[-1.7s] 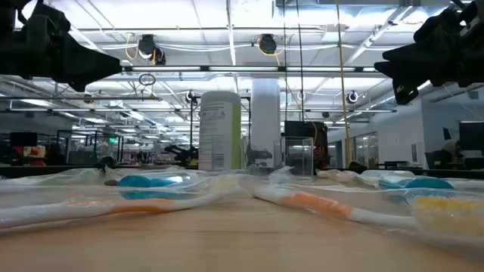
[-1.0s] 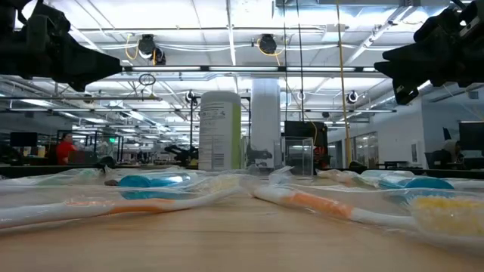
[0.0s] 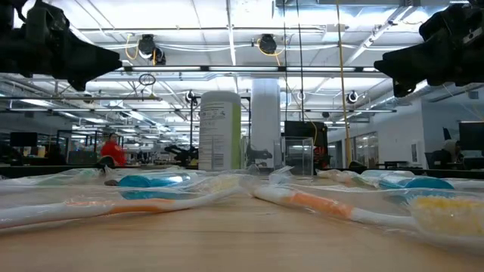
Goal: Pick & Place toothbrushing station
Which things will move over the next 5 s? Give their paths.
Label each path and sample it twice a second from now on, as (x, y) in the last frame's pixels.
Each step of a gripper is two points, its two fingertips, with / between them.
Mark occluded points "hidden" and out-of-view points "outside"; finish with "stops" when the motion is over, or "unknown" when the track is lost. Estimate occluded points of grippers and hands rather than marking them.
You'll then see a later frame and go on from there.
robot's left gripper: (123, 64)/(120, 57) (118, 69)/(113, 61) (139, 88)/(138, 87) (159, 116)/(162, 115) (162, 158)/(164, 158) (163, 157)/(163, 159) (162, 166)/(160, 169) (161, 174)/(161, 175) (167, 168)/(169, 169) (162, 167)/(165, 169) (160, 168)/(164, 171)
robot's right gripper: (386, 70)/(379, 75) (386, 67)/(379, 72) (385, 59)/(378, 65) (385, 60)/(378, 65) (385, 60)/(378, 64) (385, 60)/(378, 64) (385, 61)/(378, 64) (385, 61)/(378, 64) (385, 61)/(378, 65) stops

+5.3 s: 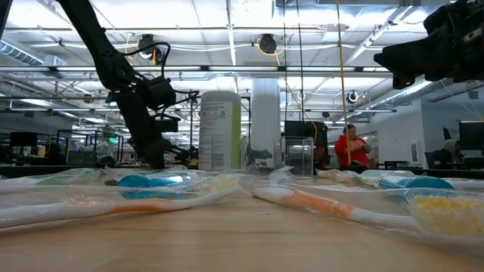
wrapped green and white toothbrush: (142, 172) (142, 172) (150, 135) (210, 66) (236, 103) (228, 131) (232, 134) (235, 136) stops
robot's left gripper: (159, 173)/(162, 175) (157, 172)/(158, 172) (170, 125)/(170, 125) (223, 46)/(224, 46) (241, 78)/(241, 77) (239, 96)/(240, 96) (236, 108)/(239, 107) (223, 85)/(231, 84) (198, 36)/(205, 33) (201, 16)/outside (260, 23)/(264, 8)
robot's right gripper: (385, 64)/(378, 68) (385, 64)/(378, 68) (386, 66)/(378, 70) (386, 66)/(378, 70) (386, 66)/(378, 70) (386, 66)/(378, 70) (386, 66)/(378, 70) (386, 65)/(378, 70) (385, 45)/(378, 51) (382, 32)/(376, 38) (378, 34)/(373, 41)

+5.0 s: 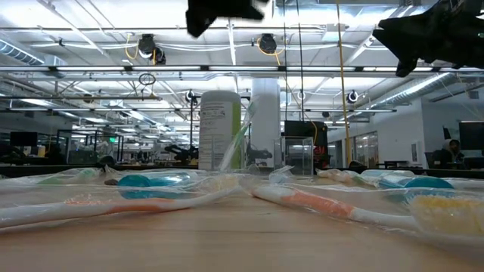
wrapped green and white toothbrush: (237, 138) (237, 138) (237, 138) (237, 138) (237, 138) (237, 138) (237, 138) (235, 138) (227, 138) stops
small blue mouthwash bottle: (160, 185) (160, 185) (160, 185) (180, 170) (204, 151) (228, 132) (264, 96) (253, 117) (252, 141) (248, 147) (251, 148)
clear acrylic organizer: (262, 156) (262, 156) (262, 156) (262, 156) (262, 156) (262, 156) (262, 156) (261, 156) (254, 156) stops
robot's left gripper: (260, 23)/(264, 8) (221, 129)/(237, 116) (181, 175)/(200, 171) (181, 178)/(195, 175) (180, 187)/(192, 185) (256, 127)/(264, 122) (274, 74)/(281, 72) (248, 102)/(254, 100) (257, 109)/(264, 107) (251, 132)/(258, 131) (254, 124)/(264, 124)

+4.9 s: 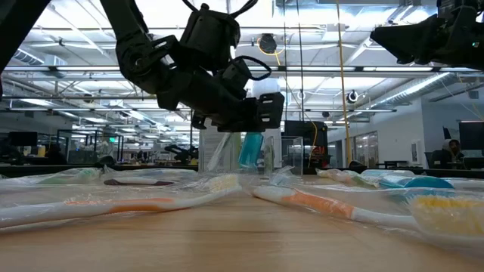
wrapped green and white toothbrush: (226, 138) (226, 138) (226, 138) (223, 139) (220, 139) (217, 138) (214, 137) stops
small blue mouthwash bottle: (252, 147) (247, 153) (247, 153) (245, 154) (244, 155) (241, 155) (238, 154) stops
clear acrylic organizer: (253, 156) (253, 156) (253, 156) (249, 156) (245, 156) (240, 156) (236, 156) stops
robot's left gripper: (255, 126)/(263, 126) (251, 119)/(269, 118) (256, 107)/(267, 105) (251, 129)/(261, 127) (239, 143)/(247, 143) (240, 144)/(247, 142) (236, 120)/(243, 116) (202, 61)/(206, 56) (193, 46)/(197, 42) stops
robot's right gripper: (375, 42)/(371, 43) (375, 42)/(371, 44) (374, 44)/(371, 45) (374, 45)/(371, 46) (374, 45)/(371, 46) (374, 45)/(371, 46) (373, 46)/(370, 48) (357, 68)/(356, 72) (321, 106)/(324, 106) (327, 147)/(334, 147) (328, 168)/(335, 168)

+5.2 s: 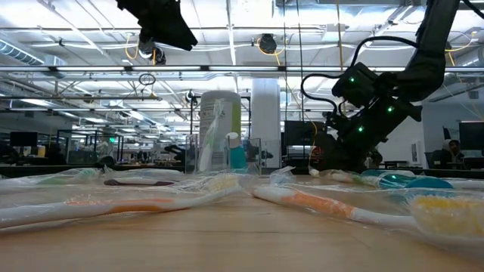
wrapped orange and white toothbrush: (333, 175) (302, 156) (285, 133) (268, 142) (273, 171) (277, 175) (283, 176) (286, 170) (286, 142) (286, 96) (280, 119)
robot's right gripper: (329, 171)/(334, 171) (312, 150)/(312, 150) (285, 72)/(285, 72) (263, 56)/(263, 56) (265, 100)/(266, 100) (318, 164)/(311, 162) (334, 179)/(326, 176) (331, 176)/(330, 176) (308, 103)/(308, 103) (303, 72)/(303, 72) (292, 92)/(289, 90)

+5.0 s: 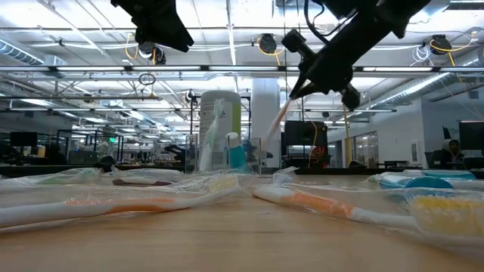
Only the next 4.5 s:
wrapped orange and white toothbrush: (280, 118) (276, 130) (277, 137) stops
wrapped blue and white toothbrush: (129, 175) (129, 175) (129, 175) (129, 175) (129, 175) (122, 167) (156, 106) (188, 71) (195, 83) (202, 94)
robot's left gripper: (188, 51)/(193, 46) (189, 51)/(193, 45) (169, 71)/(171, 68) (158, 126)/(157, 128) (154, 171)/(151, 176) (149, 176)/(149, 176) (175, 92)/(175, 92) (230, 27)/(231, 26) (223, 37)/(224, 37) (204, 43)/(205, 42)
robot's right gripper: (293, 92)/(291, 91) (292, 110)/(285, 99) (275, 85)/(273, 75) (273, 83)/(270, 75) (275, 85)/(271, 77) (275, 86)/(271, 78) (275, 86)/(271, 78) (275, 85)/(271, 78) (279, 94)/(275, 87) (279, 94)/(275, 86)

